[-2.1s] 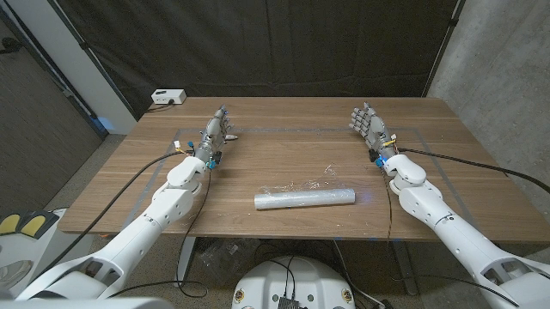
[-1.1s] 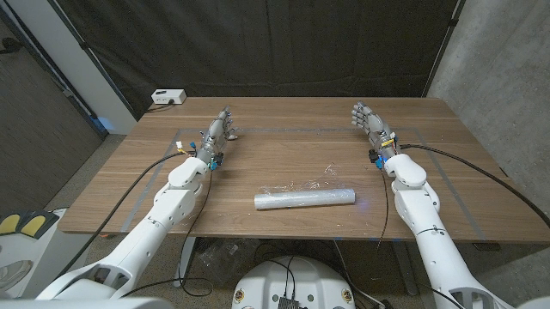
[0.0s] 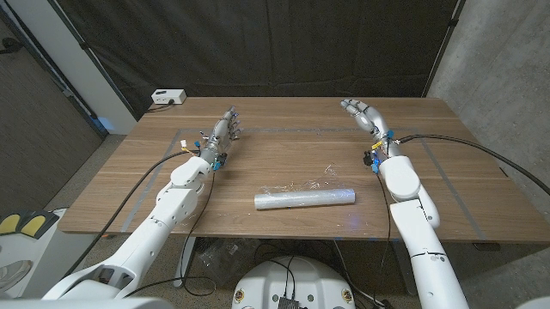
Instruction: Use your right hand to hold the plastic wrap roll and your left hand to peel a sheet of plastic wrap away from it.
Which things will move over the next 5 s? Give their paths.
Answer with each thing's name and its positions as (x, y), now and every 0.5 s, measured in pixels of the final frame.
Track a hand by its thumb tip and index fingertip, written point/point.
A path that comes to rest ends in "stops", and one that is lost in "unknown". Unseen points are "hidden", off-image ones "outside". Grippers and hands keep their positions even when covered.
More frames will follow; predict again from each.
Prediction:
left robot hand: (233, 112)/(233, 107) (235, 112)/(236, 106) (237, 111)/(238, 106) (240, 110)/(241, 106) (242, 110)/(244, 106) (243, 110)/(245, 106) (244, 111)/(247, 106) stops
right robot hand: (345, 105)/(344, 100) (334, 106)/(339, 101) (327, 109)/(335, 102) (321, 114)/(332, 105) (316, 121)/(328, 111) (311, 127)/(324, 115) (304, 134)/(318, 121) (298, 147)/(313, 132) (296, 161)/(311, 143) (296, 170)/(310, 152) (296, 179)/(310, 160)

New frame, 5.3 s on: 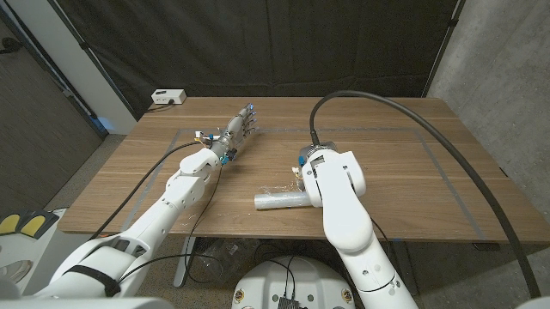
plastic wrap roll: (305, 199) (305, 199) (305, 199) (305, 199) (305, 199) (305, 199) (305, 200) (303, 198) (300, 195) (298, 186) (294, 176)
right robot hand: (297, 184)/(309, 165) (298, 192)/(308, 175) (300, 198)/(308, 183) (301, 202)/(308, 187) (301, 203)/(307, 189) (301, 204)/(307, 191) (300, 204)/(305, 192) (296, 203)/(302, 189) (291, 200)/(299, 185) (287, 189)/(296, 175) (283, 175)/(294, 164)

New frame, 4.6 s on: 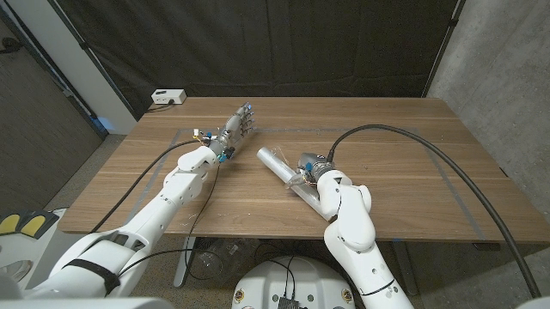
plastic wrap roll: (297, 185) (293, 173) (286, 163) (287, 151) (290, 141) (293, 134) (297, 129) (297, 127) (295, 127) (290, 125) (288, 125)
left robot hand: (246, 106)/(249, 105) (244, 104)/(249, 105) (242, 104)/(247, 104) (244, 102)/(248, 104) (247, 101)/(250, 103) (254, 102)/(258, 105) (256, 100)/(266, 105) (259, 94)/(278, 103) (268, 92)/(291, 106) (278, 100)/(291, 104) (284, 101)/(291, 106)
right robot hand: (286, 186)/(296, 173) (283, 173)/(293, 162) (278, 160)/(288, 154) (281, 147)/(288, 143) (287, 135)/(289, 134) (294, 128)/(289, 126) (299, 123)/(291, 121) (300, 120)/(290, 119) (298, 120)/(289, 119) (293, 119)/(284, 119) (291, 118)/(284, 119)

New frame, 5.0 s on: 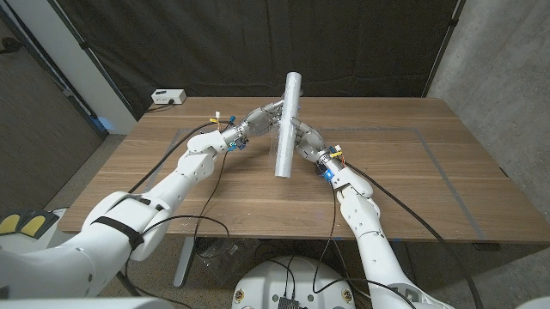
plastic wrap roll: (288, 125) (292, 126) (291, 126) (288, 125) (290, 130) (294, 134) (297, 135) (297, 137) (298, 138) (302, 140) (301, 143)
left robot hand: (284, 101)/(291, 106) (286, 106)/(289, 110) (285, 106)/(285, 111) (283, 103)/(282, 111) (285, 105)/(283, 112) (288, 105)/(283, 112) (287, 101)/(283, 111) (289, 95)/(283, 107) (290, 92)/(284, 105) stops
right robot hand: (291, 118)/(284, 119) (295, 119)/(284, 121) (297, 117)/(282, 122) (293, 116)/(278, 123) (300, 113)/(273, 123) (304, 112)/(275, 125) (309, 113)/(278, 126) (313, 114)/(277, 127) (317, 114)/(278, 128) (322, 115)/(285, 127) (324, 116)/(286, 127)

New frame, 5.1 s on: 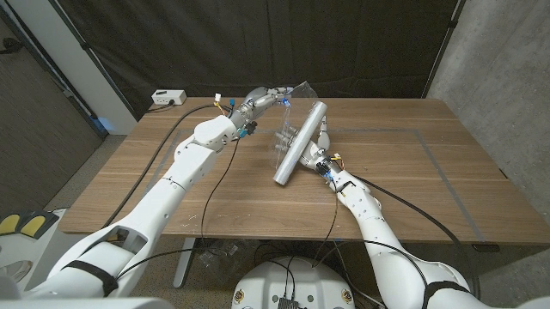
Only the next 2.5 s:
left robot hand: (292, 89)/(288, 102) (290, 85)/(286, 97) (290, 78)/(287, 90) (290, 70)/(287, 85) (287, 64)/(285, 81) (284, 64)/(282, 80)
right robot hand: (324, 117)/(286, 127) (324, 121)/(287, 131) (322, 128)/(287, 132) (323, 126)/(287, 132) (323, 122)/(287, 132) (321, 121)/(286, 131)

